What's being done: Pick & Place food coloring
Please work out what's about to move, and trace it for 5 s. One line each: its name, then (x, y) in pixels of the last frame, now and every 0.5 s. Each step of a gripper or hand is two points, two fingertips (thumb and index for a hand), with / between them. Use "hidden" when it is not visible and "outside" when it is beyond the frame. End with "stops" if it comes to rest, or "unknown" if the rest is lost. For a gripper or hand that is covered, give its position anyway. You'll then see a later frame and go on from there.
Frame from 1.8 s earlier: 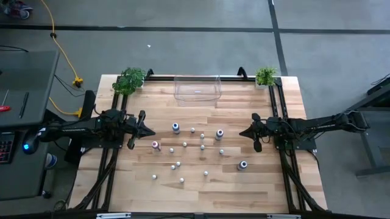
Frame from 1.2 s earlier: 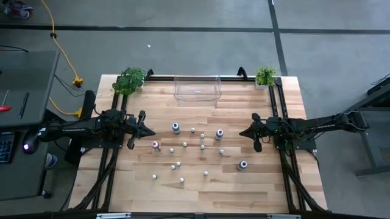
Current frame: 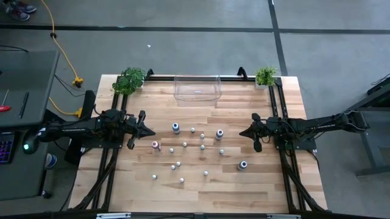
robot's right gripper: (239, 134)/(239, 134) (239, 134)/(239, 134) (239, 134)/(239, 134) (239, 134)/(239, 134) (237, 131)/(237, 131) (237, 128)/(237, 128) (238, 120)/(238, 120) (238, 120)/(238, 120) (251, 139)/(251, 139) (253, 154)/(252, 151) (247, 169)/(245, 159)

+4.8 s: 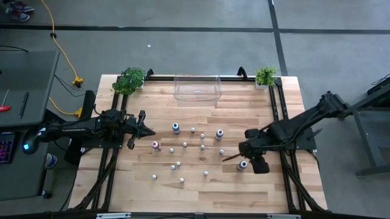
black-labeled food coloring bottle: (242, 166) hidden hidden hidden hidden hidden hidden (210, 109) hidden hidden hidden
robot's right gripper: (249, 163)/(247, 155) (245, 169)/(243, 158) (242, 173)/(241, 163) (242, 171)/(241, 162) (242, 169)/(242, 165) (236, 159)/(236, 154) (223, 138)/(223, 133) (215, 119)/(215, 113) (209, 93)/(210, 88) (200, 78)/(202, 74) (209, 79)/(212, 76)

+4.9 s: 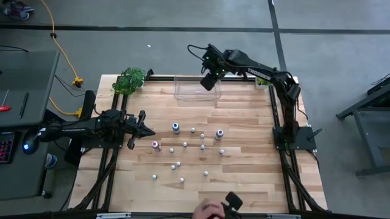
hand on the right: (217, 218)/(224, 215) (218, 205)/(224, 205) (218, 195)/(222, 196) (218, 195)/(222, 197) (217, 196)/(222, 198) outside outside outside outside outside outside
robot's right gripper: (209, 79)/(212, 76) (212, 79)/(216, 77) (210, 83)/(214, 82) (211, 82)/(216, 80) (210, 79)/(216, 76) (209, 76)/(214, 70) (223, 95)/(225, 87) (246, 119)/(246, 110) (242, 130)/(240, 122) (225, 132)/(223, 124) (221, 137)/(219, 129)

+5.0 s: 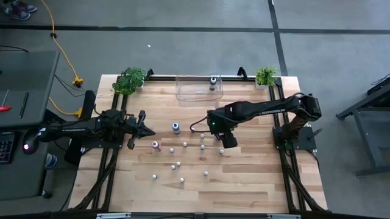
purple-labeled food coloring bottle: (219, 135) (219, 135) (219, 135) (218, 133) (209, 126) (203, 114) (202, 101) (202, 94) (201, 89) (201, 83) (202, 82)
robot's right gripper: (221, 137)/(219, 129) (220, 138)/(219, 130) (220, 137)/(219, 131) (219, 136)/(218, 132) (211, 126)/(211, 121) (204, 118)/(206, 114) (203, 102)/(206, 98) (202, 86)/(204, 83) (200, 83)/(204, 81) stops

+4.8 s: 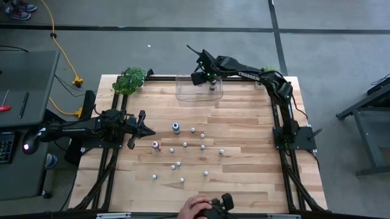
robot's right gripper: (202, 79)/(206, 78) (202, 82)/(206, 81) (203, 82)/(207, 81) (202, 81)/(208, 79) (195, 67)/(202, 63) (178, 77)/(182, 71) (179, 105)/(180, 97) (182, 120)/(182, 112) (179, 126)/(179, 118) (175, 129)/(175, 122) (175, 130)/(175, 123)

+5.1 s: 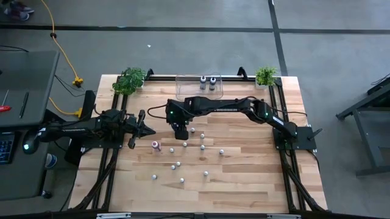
blue-labeled food coloring bottle: hidden hidden hidden hidden hidden (176, 105) (184, 72) hidden hidden hidden hidden
robot's right gripper: (175, 130)/(175, 123) (175, 128)/(175, 123) (175, 125)/(175, 121) (175, 117)/(177, 113) (175, 116)/(176, 112) (177, 104)/(178, 100) (185, 72)/(187, 68) (192, 70)/(196, 68) (186, 78)/(190, 77) (185, 83)/(188, 82) (187, 81)/(190, 80)

